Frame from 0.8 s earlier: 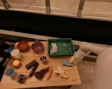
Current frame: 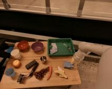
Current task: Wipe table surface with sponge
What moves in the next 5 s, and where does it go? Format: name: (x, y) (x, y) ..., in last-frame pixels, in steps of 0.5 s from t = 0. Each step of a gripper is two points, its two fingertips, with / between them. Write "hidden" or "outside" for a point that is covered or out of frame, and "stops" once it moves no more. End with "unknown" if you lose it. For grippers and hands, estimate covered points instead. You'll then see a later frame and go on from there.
blue sponge: (69, 65) (67, 63) (62, 66) (62, 65) (65, 62) (64, 62) (64, 63) (67, 62) (63, 62) (63, 64) (63, 64)
peeled yellow banana: (61, 73) (61, 73) (62, 75) (62, 76) (63, 76) stops
robot's right gripper: (74, 64)/(74, 64) (71, 61)/(72, 61) (66, 63)/(66, 63) (70, 64)/(71, 64) (74, 61)/(75, 61) (67, 59)/(68, 59) (69, 62)/(69, 62) (72, 60)/(73, 60) (66, 60)/(67, 60) (68, 62)/(68, 63) (74, 62)/(75, 62)

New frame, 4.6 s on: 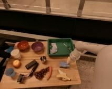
blue sponge: (64, 65) (63, 63) (61, 62) (62, 62) (68, 64) (66, 61) (62, 62) (65, 62) (68, 63) (62, 63) (62, 64)
robot's right gripper: (69, 63)/(70, 63) (74, 61)/(75, 61) (68, 59)/(68, 59) (66, 61)/(66, 61) (73, 62)/(73, 62) (71, 60)/(72, 60) (67, 60)/(67, 60) (72, 63)/(73, 63) (73, 61)/(74, 61) (66, 61)/(67, 61) (68, 63)/(69, 63)

